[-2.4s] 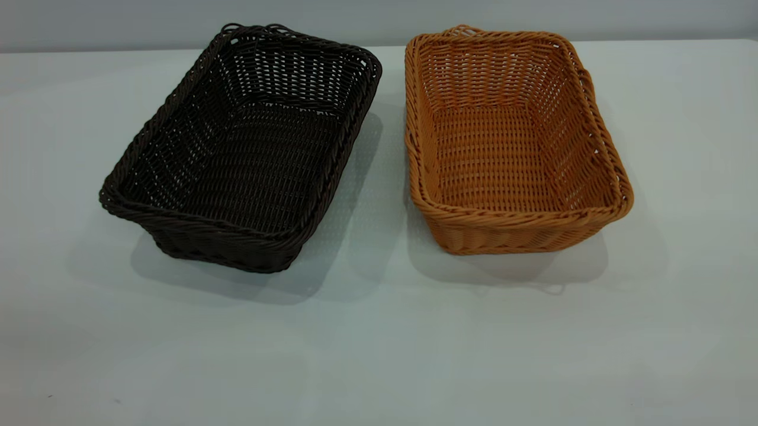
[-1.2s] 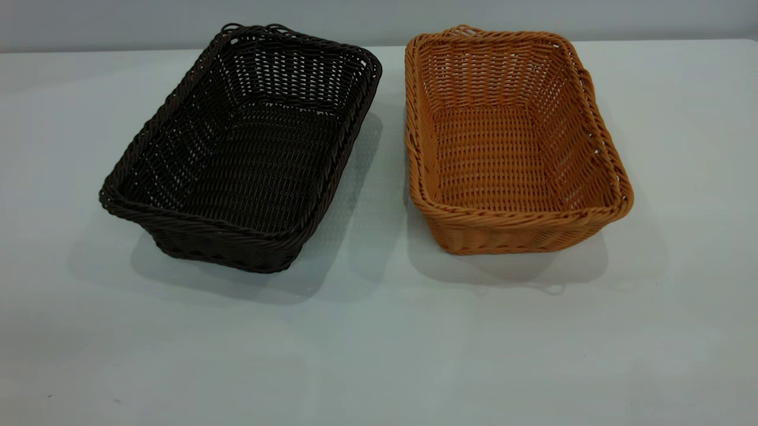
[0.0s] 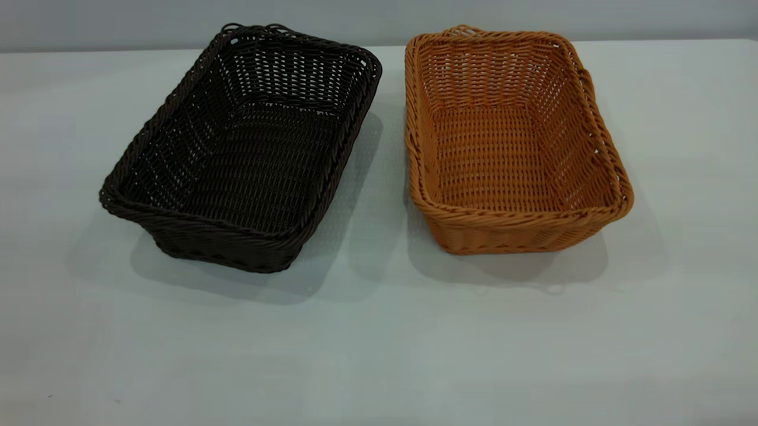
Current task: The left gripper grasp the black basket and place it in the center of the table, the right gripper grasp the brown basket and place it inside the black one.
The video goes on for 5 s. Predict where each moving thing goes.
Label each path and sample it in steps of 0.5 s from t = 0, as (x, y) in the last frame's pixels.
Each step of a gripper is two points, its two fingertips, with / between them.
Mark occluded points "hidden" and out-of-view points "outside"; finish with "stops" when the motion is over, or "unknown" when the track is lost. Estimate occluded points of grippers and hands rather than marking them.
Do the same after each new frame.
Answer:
black wicker basket: (243, 148) (243, 148) (243, 148) (243, 148) (243, 148) (243, 148) (243, 148) (236, 150) (287, 155) (346, 180) (355, 180)
brown wicker basket: (510, 142) (510, 142) (510, 142) (510, 142) (509, 141) (507, 139) (503, 131) (539, 92) (480, 30) (521, 7) (524, 10)
robot's left gripper: outside outside outside outside outside/(34, 60) (128, 96)/(171, 102) (177, 151)/(199, 155) (181, 146)/(186, 147) (253, 125)/(256, 129) (351, 135)/(352, 141) (365, 130)/(364, 138)
robot's right gripper: outside (623, 182)/(679, 229) (429, 161)/(462, 230) (461, 193)/(483, 248) (478, 201)/(492, 245) (480, 200)/(493, 245) (484, 210)/(492, 236) (537, 160)/(539, 166) (568, 61)/(572, 67) outside/(613, 0) (617, 1)/(622, 7)

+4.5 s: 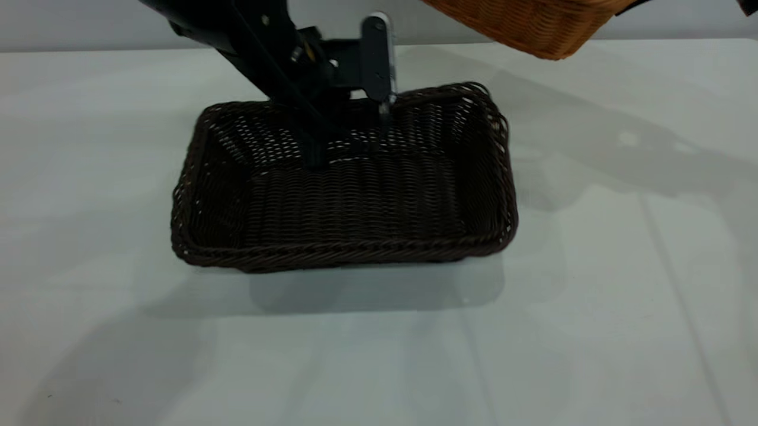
black wicker basket: (346, 180) (355, 181) (367, 170) (377, 162) stops
brown wicker basket: (521, 7) (523, 11) (562, 7) (590, 4) (564, 6) (389, 59) (371, 112) (370, 123) stops
robot's left gripper: (349, 135)/(349, 141) (364, 131)/(364, 138) (369, 98)/(375, 127) (370, 22)/(378, 57) outside outside outside outside outside outside outside
robot's right gripper: outside/(613, 1) (616, 2)/(621, 7) outside outside outside (526, 69)/(533, 73) (511, 131)/(518, 134) (479, 132)/(514, 144) (496, 53)/(542, 68) outside outside

